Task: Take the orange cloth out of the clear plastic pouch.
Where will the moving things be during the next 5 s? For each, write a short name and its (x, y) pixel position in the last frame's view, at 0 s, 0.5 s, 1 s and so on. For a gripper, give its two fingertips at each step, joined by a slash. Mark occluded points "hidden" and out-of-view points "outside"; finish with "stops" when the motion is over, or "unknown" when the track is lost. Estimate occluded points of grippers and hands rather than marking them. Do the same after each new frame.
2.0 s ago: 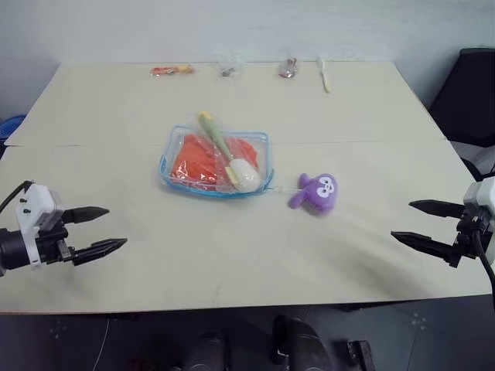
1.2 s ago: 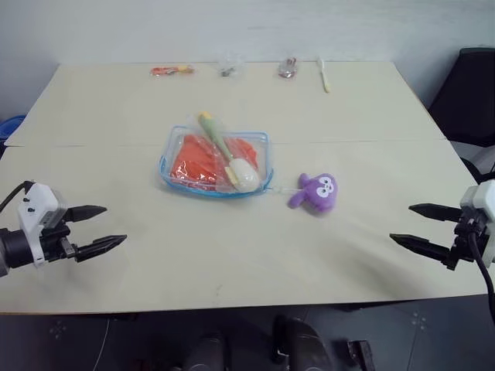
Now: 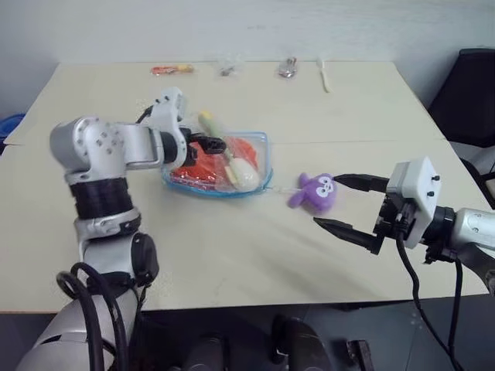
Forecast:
clear plastic pouch with blue trim: (217, 162) (217, 162) (212, 163) (206, 163) (207, 162) (210, 162) (210, 162) (210, 162) (215, 159) (219, 157) (212, 164)
plastic-wrapped sponge brush with green handle: (228, 154) (228, 155) (173, 153) (106, 151) (26, 190) (6, 240) (8, 239) (9, 239) hidden (13, 234) (13, 233)
left gripper: (224, 142)/(227, 148) (241, 152)/(232, 162) (191, 154)/(185, 161) (125, 153)/(119, 162) (56, 169)/(49, 179) outside outside (158, 151)/(158, 188) (171, 160)/(168, 185) (180, 171)/(176, 180) (178, 186)/(175, 193)
right gripper: (332, 179)/(312, 219) (323, 180)/(304, 220) (316, 175)/(298, 216) (307, 169)/(290, 212) (286, 174)/(274, 218) (269, 179)/(264, 226) (280, 177)/(271, 221) (290, 176)/(277, 218) (298, 176)/(281, 217) (304, 179)/(285, 219) (304, 189)/(287, 230)

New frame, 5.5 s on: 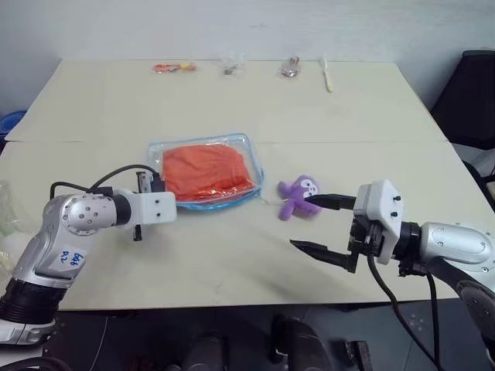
clear plastic pouch with blue trim: (204, 172) (213, 192) stops
orange cloth: (205, 173) (212, 192) stops
purple plush keychain: (300, 197) (299, 197) (299, 197) (299, 197) (300, 207) (302, 220) (303, 233) (274, 244) (258, 250) (266, 259) (265, 261)
left gripper: (175, 201)/(174, 206) (172, 216)/(170, 221) (174, 214)/(174, 237) (159, 188)/(162, 228) (185, 176)/(187, 216) (197, 172)/(199, 210) (210, 168)/(211, 205) (214, 176)/(211, 214) (217, 180)/(210, 220) (215, 177)/(209, 216) (213, 173)/(209, 212)
right gripper: (304, 199)/(289, 241) (303, 202)/(288, 244) (304, 206)/(291, 247) (311, 185)/(295, 217) (313, 201)/(301, 223) (316, 219)/(308, 233) (319, 237)/(316, 243) (290, 248)/(286, 256) (274, 251)/(261, 273) (290, 251)/(284, 275) (297, 230)/(291, 250)

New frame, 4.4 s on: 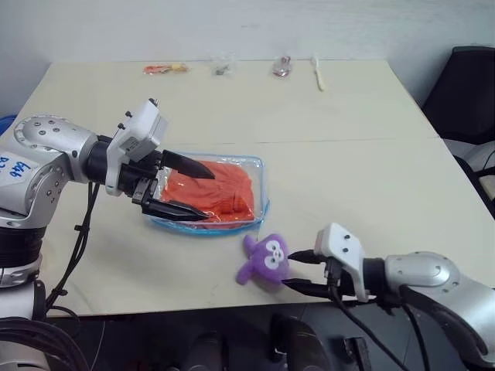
purple plush keychain: (266, 259) (267, 260) (257, 265) (242, 269) (231, 268) (227, 268) (228, 268) (229, 267) (228, 267) (231, 266) (234, 265)
left gripper: (215, 178)/(210, 217) (213, 173)/(209, 212) (214, 174)/(211, 213) (215, 175)/(212, 213) (217, 179)/(213, 217) (215, 221)/(206, 262) (202, 216)/(199, 257) (202, 209)/(200, 251) (204, 206)/(202, 247) (213, 223)/(203, 264) (227, 244)/(207, 282)
right gripper: (287, 257)/(281, 281) (301, 226)/(295, 248) (283, 242)/(276, 256) (264, 254)/(256, 263) (256, 252)/(247, 266) (267, 216)/(261, 236) (254, 206)/(252, 227) (248, 211)/(248, 229) (245, 217)/(248, 231) (251, 222)/(254, 227) (258, 221)/(261, 226)

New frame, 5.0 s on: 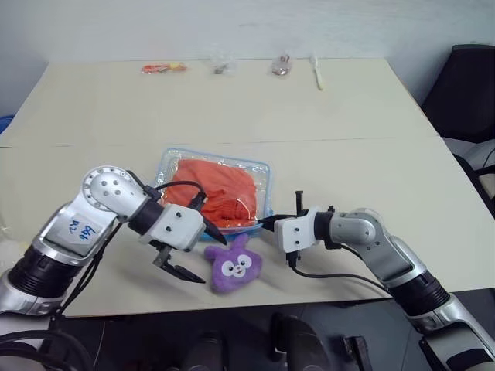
clear plastic pouch with blue trim: (213, 194) (213, 194) (214, 193) (215, 191) (218, 188) (219, 188) (219, 188) (220, 187) (231, 190) (234, 199) (232, 204)
orange cloth: (211, 193) (211, 193) (212, 193) (213, 192) (215, 189) (216, 189) (216, 189) (217, 188) (228, 191) (232, 200) (230, 206)
purple plush keychain: (234, 265) (235, 263) (232, 260) (224, 253) (217, 250) (216, 250) (216, 250) (216, 249) (178, 237) (142, 229) (132, 225)
left gripper: (227, 244)/(207, 282) (233, 258)/(211, 294) (230, 260)/(214, 287) (214, 254)/(209, 266) (207, 250)/(204, 259) (207, 250)/(203, 259) (207, 250)/(203, 259) (206, 248)/(202, 258) (166, 235)/(164, 246) (127, 225)/(127, 236) (124, 224)/(122, 240)
right gripper: (258, 221)/(261, 226) (258, 221)/(261, 225) (259, 221)/(262, 225) (259, 222)/(262, 226) (259, 214)/(261, 236) (254, 206)/(255, 238) (256, 215)/(258, 229) (258, 221)/(261, 225) (275, 222)/(278, 226) (285, 227)/(290, 232) (288, 224)/(292, 240)

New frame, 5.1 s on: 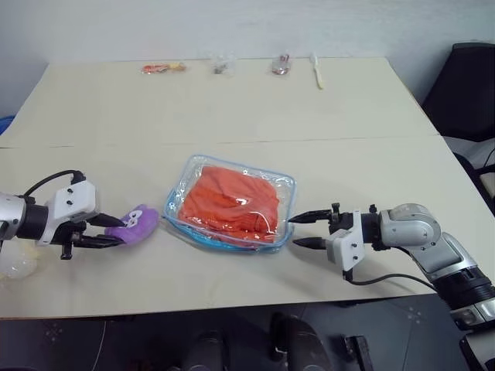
clear plastic pouch with blue trim: (231, 204) (236, 203) (236, 203) (238, 203) (241, 202) (250, 200) (259, 198) (265, 196) (261, 191) (252, 185) (251, 186)
orange cloth: (230, 206) (235, 204) (235, 204) (237, 204) (238, 203) (247, 201) (258, 200) (263, 197) (259, 192) (251, 187) (249, 187)
purple plush keychain: (134, 225) (142, 227) (140, 230) (140, 230) (141, 230) (150, 226) (170, 224) (178, 223) stops
left gripper: (128, 225)/(125, 242) (137, 189)/(132, 229) (185, 188)/(174, 228) (204, 195)/(192, 226) (200, 213)/(195, 230) (213, 205)/(211, 213) (230, 198)/(229, 204) (238, 197)/(238, 202) (239, 197)/(238, 202) (238, 199)/(237, 204) (237, 200)/(235, 205)
right gripper: (288, 221)/(292, 241) (310, 221)/(306, 263) (307, 217)/(290, 256) (304, 220)/(282, 255) (301, 226)/(282, 264) (302, 226)/(283, 264) (288, 226)/(281, 242) (277, 219)/(273, 233) (274, 210)/(267, 230) (274, 203)/(262, 222) (272, 199)/(259, 220)

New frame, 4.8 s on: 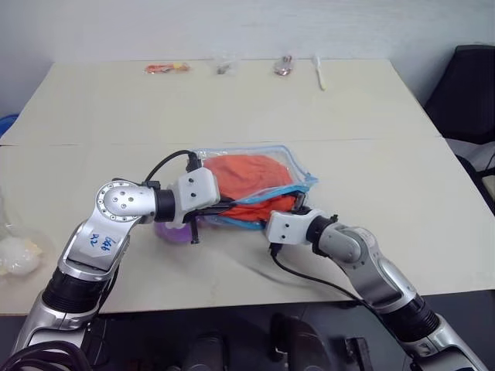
clear plastic pouch with blue trim: (251, 185) (252, 186) (253, 186) (256, 185) (261, 184) (273, 188) (269, 180) (264, 175) (261, 175) (258, 175) (265, 175)
orange cloth: (248, 187) (249, 187) (251, 187) (255, 192) (261, 197) (266, 227) (303, 239) (370, 182) (391, 170) (384, 196) (389, 200)
purple plush keychain: (176, 224) (176, 225) (176, 225) (179, 224) (183, 223) (188, 220) (186, 218) (184, 217) (184, 216) (182, 217) (187, 215)
left gripper: (237, 200)/(235, 205) (237, 200)/(235, 205) (237, 200)/(235, 205) (238, 200)/(237, 204) (240, 200)/(239, 204) (243, 192)/(242, 196) (237, 186)/(239, 196) (224, 181)/(223, 211) (241, 170)/(237, 211) (258, 156)/(256, 198) (202, 149)/(199, 189)
right gripper: (275, 200)/(260, 222) (269, 198)/(259, 218) (263, 196)/(258, 213) (265, 203)/(263, 216) (271, 216)/(271, 222) (283, 242)/(284, 251) (336, 231)/(338, 244) (402, 165)/(404, 179) (408, 169)/(411, 180) (398, 208)/(383, 233) (473, 273)/(460, 270)

